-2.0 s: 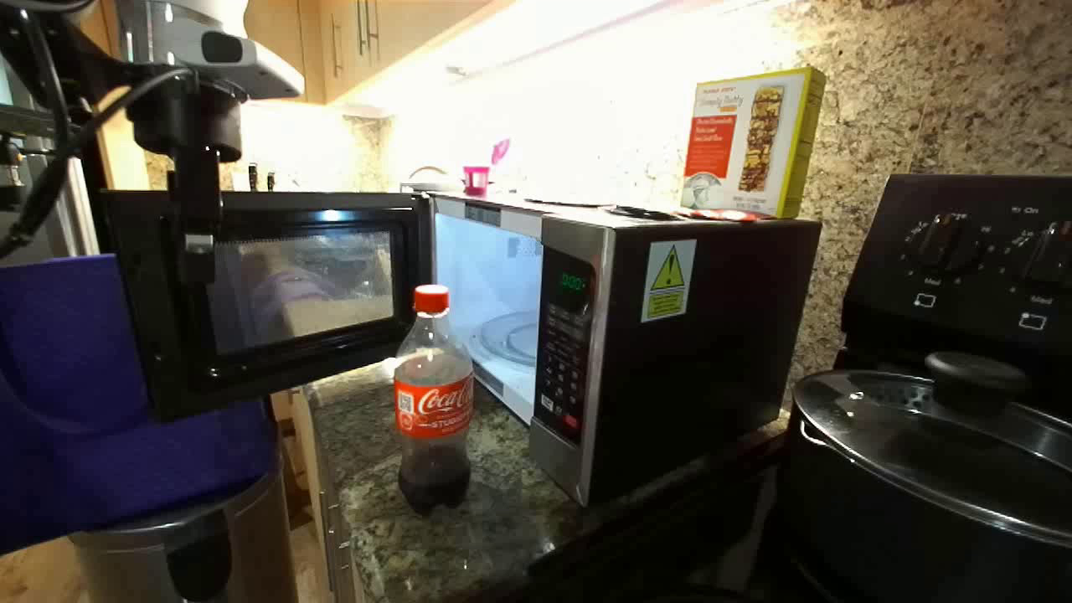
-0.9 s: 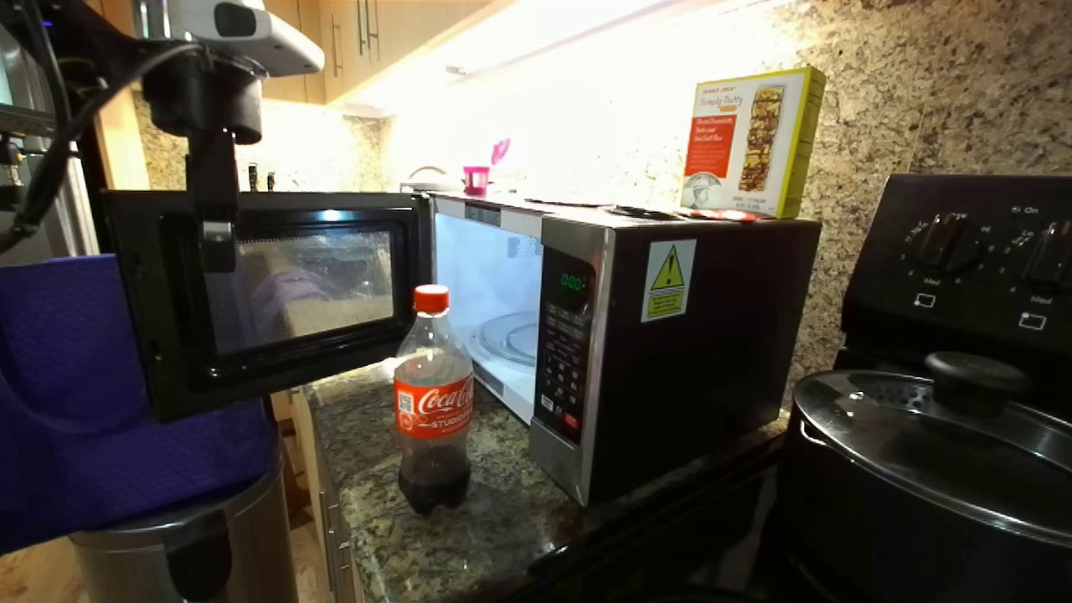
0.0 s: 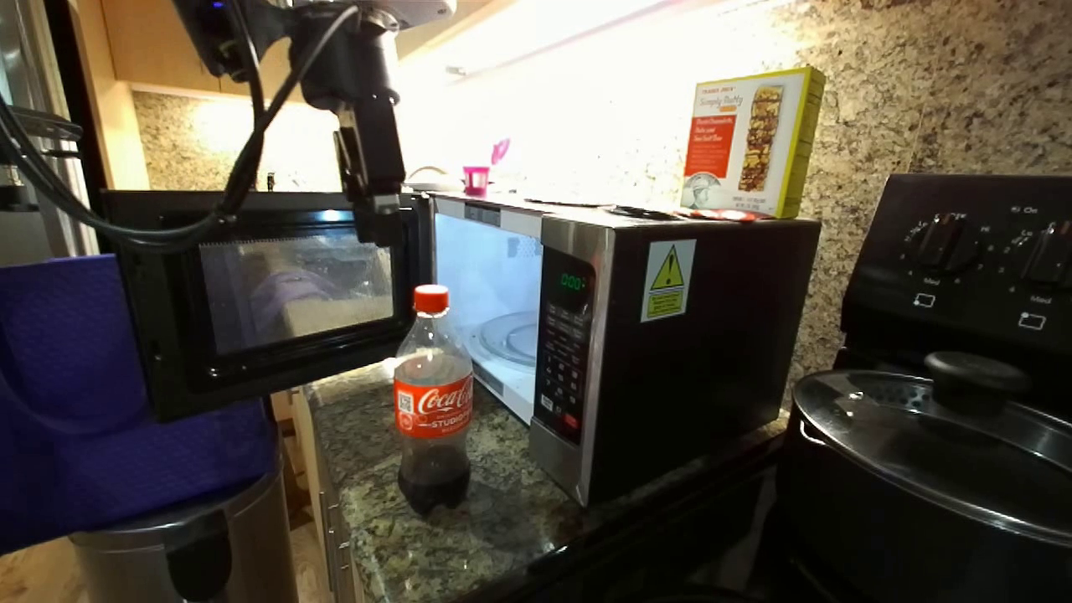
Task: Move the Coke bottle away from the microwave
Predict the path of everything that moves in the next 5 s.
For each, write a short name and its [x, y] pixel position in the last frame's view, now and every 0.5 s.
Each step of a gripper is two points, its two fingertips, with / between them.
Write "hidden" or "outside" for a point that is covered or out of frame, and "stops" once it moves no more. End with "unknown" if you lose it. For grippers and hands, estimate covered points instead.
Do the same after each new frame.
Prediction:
Coca-Cola plastic bottle: [434, 407] [434, 407] [434, 407] [432, 407] [433, 399] [440, 363] [444, 322] [450, 316] [482, 320] [511, 329] [535, 358]
gripper: [390, 246]/[373, 243] [440, 285]/[416, 276] [456, 306]/[436, 293] [447, 316]/[438, 308] [446, 315]/[438, 306] [453, 257]/[445, 253] [455, 202]/[445, 203] [458, 202]/[448, 203] [500, 171]/[490, 177] [543, 167]/[530, 175] [545, 169]/[532, 176]

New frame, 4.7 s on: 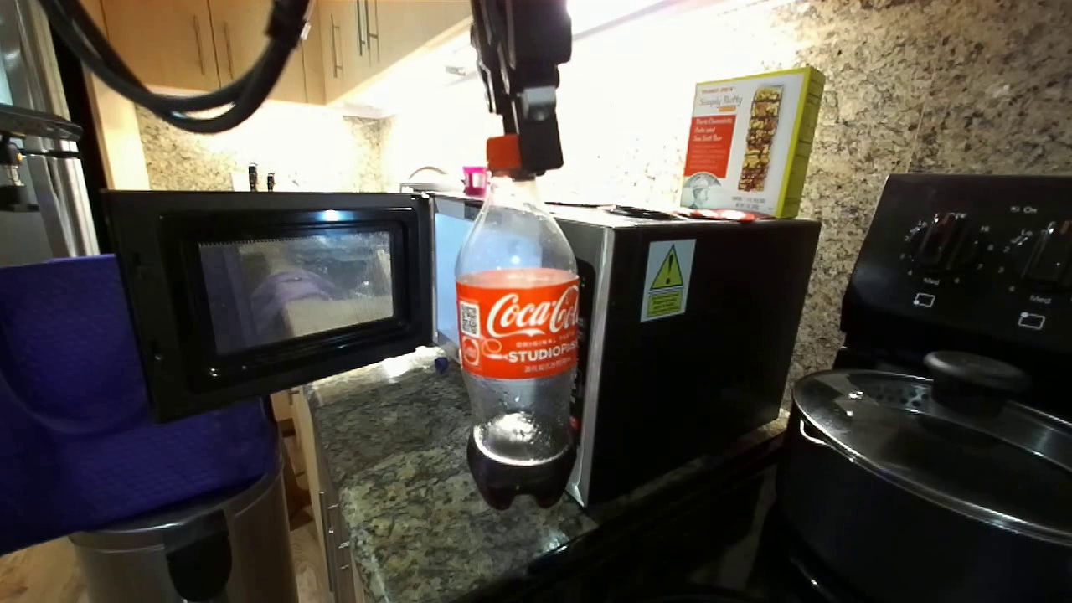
Coca-Cola plastic bottle: [519, 332] [543, 372] [566, 412] [571, 440] [541, 444] [515, 461] [498, 466] [493, 445] stops
gripper: [545, 169]/[532, 176] [546, 172]/[533, 179] [597, 208]/[580, 212] [644, 303]/[623, 296] [686, 318]/[659, 302] [714, 307]/[654, 279] [734, 255]/[665, 241] [694, 120]/[658, 167] outside outside/[467, 48] [455, 94]/[443, 144]

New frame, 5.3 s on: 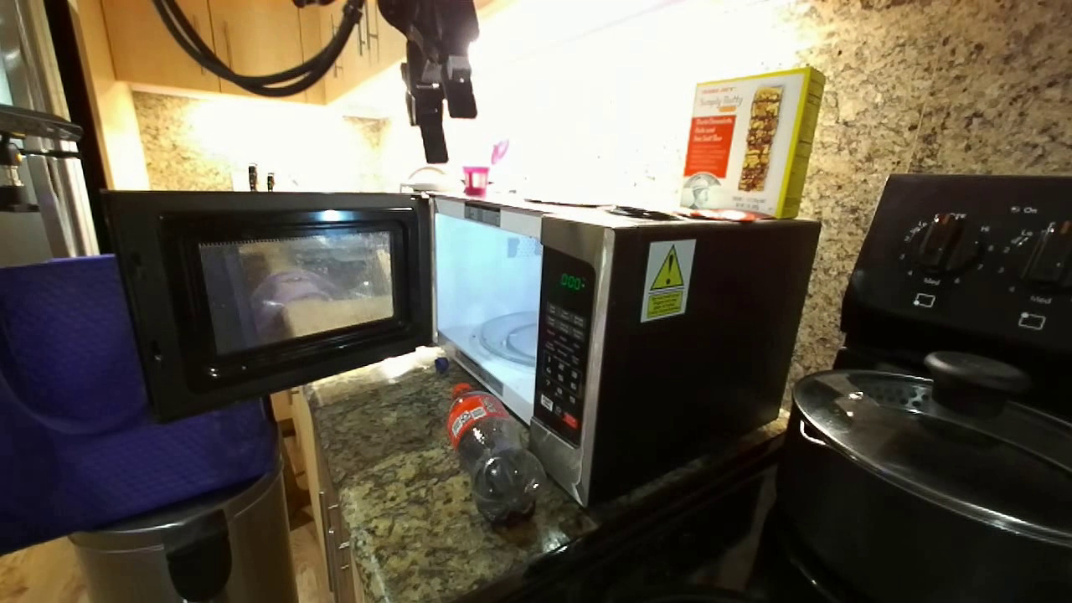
gripper: [463, 117]/[441, 161] [475, 124]/[440, 167] [502, 180]/[441, 207] [513, 200]/[440, 221] [519, 230]/[441, 243] [502, 254]/[425, 263] [467, 276]/[398, 287] [414, 282]/[347, 303] [457, 305]/[388, 328] [462, 319]/[396, 340] [453, 347]/[390, 364]

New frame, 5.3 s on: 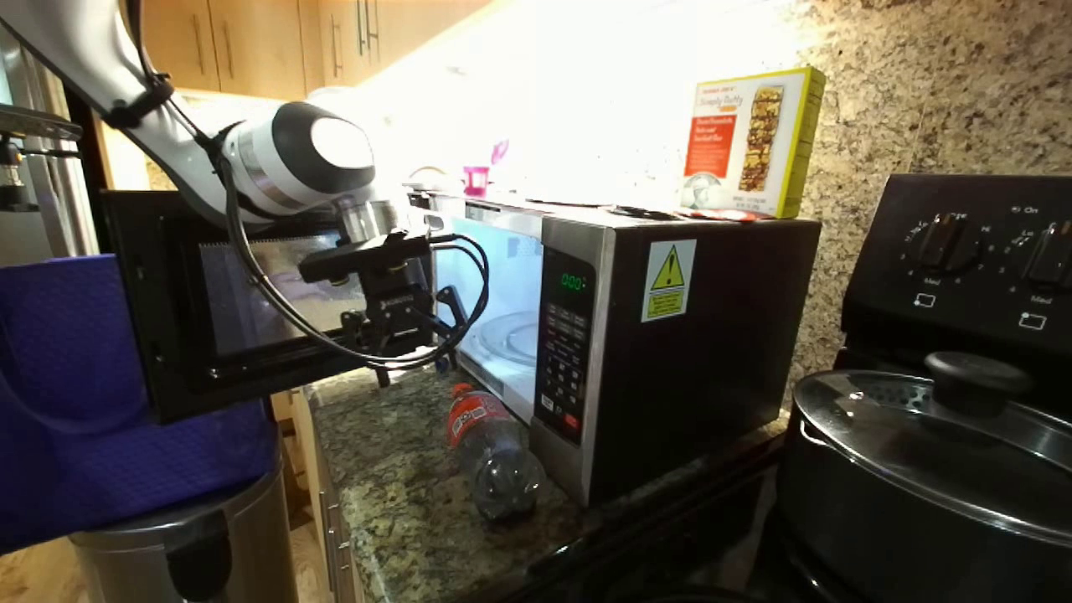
Coca-Cola plastic bottle: [491, 451] [491, 451] [491, 451] [492, 450] [494, 449] [476, 443] [442, 438] [456, 391] [428, 370] [410, 365] [400, 364]
gripper: [453, 368]/[389, 384] [478, 376]/[416, 399] [488, 382]/[428, 406] [492, 390]/[441, 411] [487, 403]/[463, 414] [484, 398]/[461, 408] [447, 377]/[423, 386] [450, 312]/[427, 324] [424, 302]/[402, 312] [383, 261]/[361, 266] [372, 250]/[350, 252]

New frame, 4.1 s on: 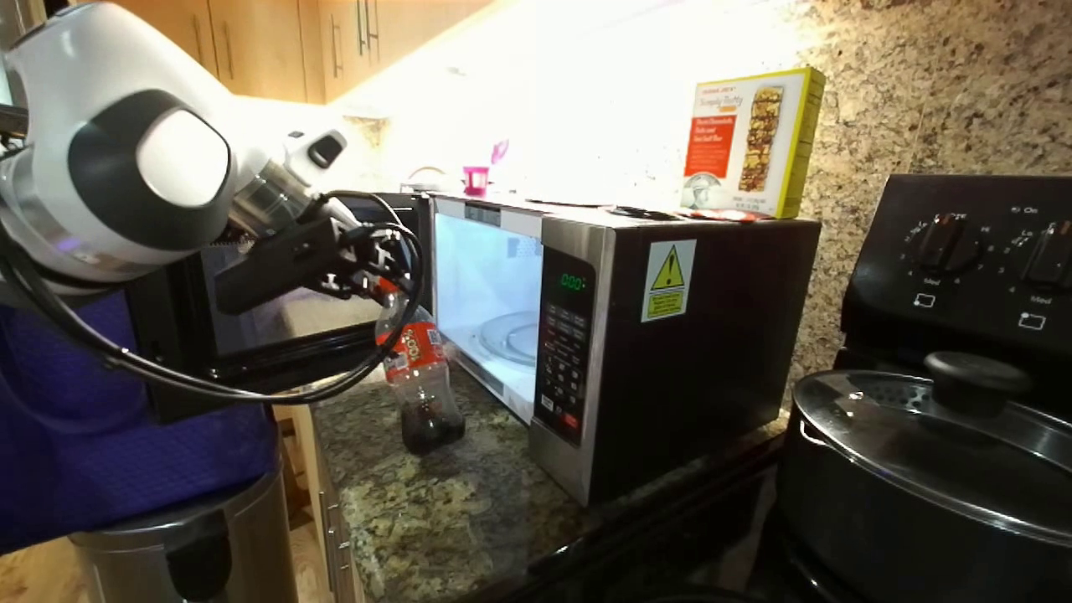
Coca-Cola plastic bottle: [417, 367] [407, 365] [397, 363] [406, 367] [454, 384] [498, 370] [461, 362] [415, 362] [454, 332] [496, 300] [488, 297]
gripper: [411, 294]/[389, 303] [380, 251]/[358, 256] [375, 262]/[352, 263] [430, 294]/[405, 295] [481, 317]/[457, 318] [512, 296]/[486, 300] [459, 288]/[435, 293] [415, 287]/[390, 291] [468, 280]/[443, 283] [498, 219]/[472, 225] [501, 212]/[478, 220]

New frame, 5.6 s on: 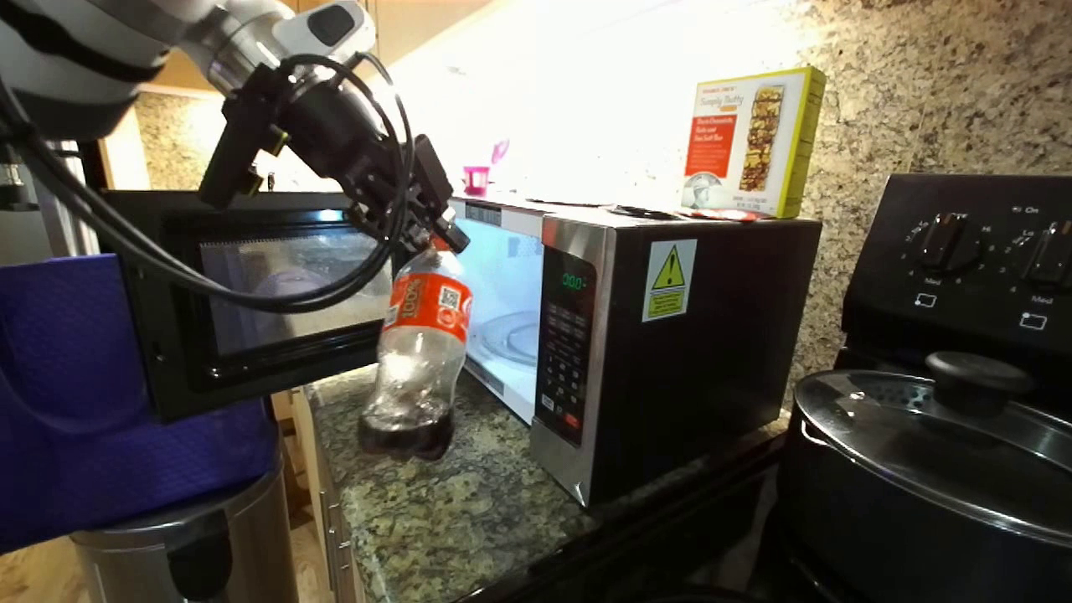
Coca-Cola plastic bottle: [422, 348] [422, 355] [432, 322] [427, 329] [420, 314] [465, 304] [479, 337] [463, 363] [451, 374] stops
gripper: [465, 246]/[447, 258] [465, 252]/[448, 264] [480, 210]/[473, 224] [479, 215]/[474, 229] [471, 193]/[474, 213] [496, 200]/[501, 207] [498, 251]/[504, 245] [472, 299]/[479, 290] [456, 303]/[467, 292] [440, 307]/[461, 288] [446, 244]/[460, 252]

